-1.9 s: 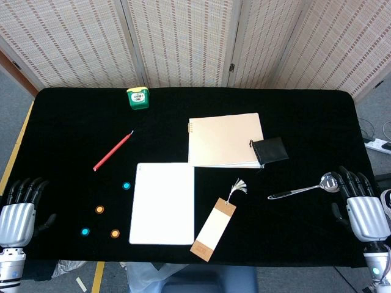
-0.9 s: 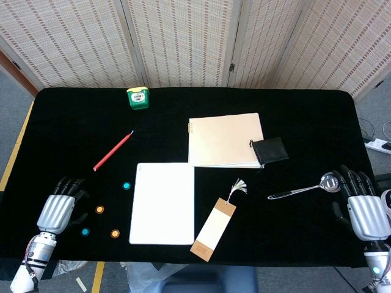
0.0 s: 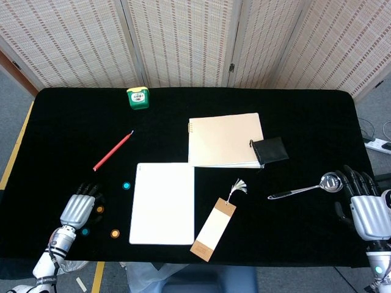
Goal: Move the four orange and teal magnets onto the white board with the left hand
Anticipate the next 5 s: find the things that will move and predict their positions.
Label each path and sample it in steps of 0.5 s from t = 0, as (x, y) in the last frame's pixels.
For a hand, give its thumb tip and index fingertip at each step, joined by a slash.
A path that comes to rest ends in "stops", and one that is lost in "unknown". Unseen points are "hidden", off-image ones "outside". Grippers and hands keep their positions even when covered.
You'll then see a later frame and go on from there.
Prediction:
orange magnet: (100, 209) (100, 209) (100, 208) (118, 201) (147, 201) (151, 201) stops
orange magnet: (115, 234) (115, 234) (115, 234) (115, 234) (115, 234) (115, 234) (115, 234) (115, 234) (115, 234) (115, 234) (130, 217)
left robot hand: (100, 217)/(103, 203) (100, 216)/(102, 204) (99, 214)/(102, 204) (117, 207)/(120, 196) (145, 208)/(151, 197) (128, 208)/(134, 192) (116, 230)/(122, 216) (114, 239)/(119, 226) (114, 240)/(119, 228) (114, 239)/(118, 229) (129, 223)/(134, 212)
right robot hand: (337, 203)/(337, 171) (338, 204)/(338, 172) (339, 204)/(339, 172) (341, 203)/(342, 171) (346, 204)/(349, 172) (342, 203)/(343, 170) (337, 202)/(336, 170) (334, 202)/(334, 170) (335, 203)/(335, 171) (337, 203)/(336, 172) (339, 203)/(340, 171)

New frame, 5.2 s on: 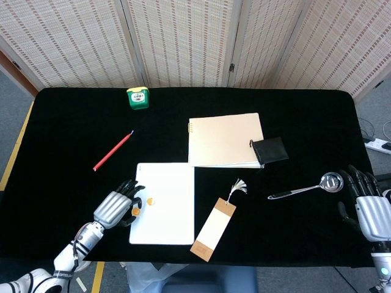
orange magnet: (136, 211) (158, 204) (166, 202) stops
teal magnet: hidden (126, 186) (126, 186) (126, 186) hidden (126, 186) (128, 186) (137, 187) (147, 184) stops
left robot hand: (134, 218)/(139, 206) (155, 210)/(161, 199) (163, 208)/(170, 197) (154, 201)/(161, 188) (134, 189)/(138, 177) (125, 192)/(129, 180) (126, 191)/(130, 181) (135, 193)/(139, 182) (145, 191)/(150, 180) (134, 189)/(139, 174) (104, 204)/(108, 191)
right robot hand: (340, 203)/(341, 170) (343, 203)/(345, 171) (345, 203)/(347, 171) (345, 203)/(347, 171) (344, 203)/(346, 171) (343, 204)/(345, 171) (344, 204)/(346, 171) (346, 204)/(348, 172) (350, 205)/(353, 173) (347, 204)/(350, 171) (341, 202)/(342, 170)

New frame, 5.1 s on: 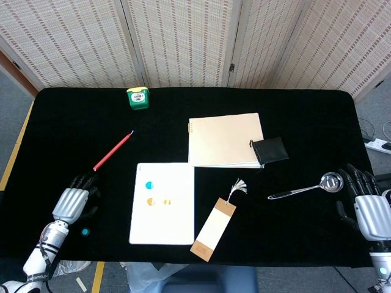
teal magnet: (85, 231) (85, 231) (85, 231) (85, 231) (86, 231) (97, 222) (129, 204) (159, 194) (167, 189) stops
left robot hand: (96, 208)/(99, 195) (84, 224)/(87, 209) (79, 235)/(83, 220) (81, 238)/(85, 225) (83, 237)/(87, 226) (95, 228)/(98, 217) (126, 209)/(130, 198) (155, 199)/(160, 189) (164, 194)/(168, 183) (164, 190)/(172, 172) (138, 177)/(144, 152)
right robot hand: (339, 202)/(340, 170) (335, 201)/(335, 169) (332, 202)/(332, 169) (333, 202)/(332, 170) (335, 202)/(335, 170) (337, 202)/(338, 170) (341, 202)/(342, 170) (344, 203)/(346, 170) (347, 203)/(349, 171) stops

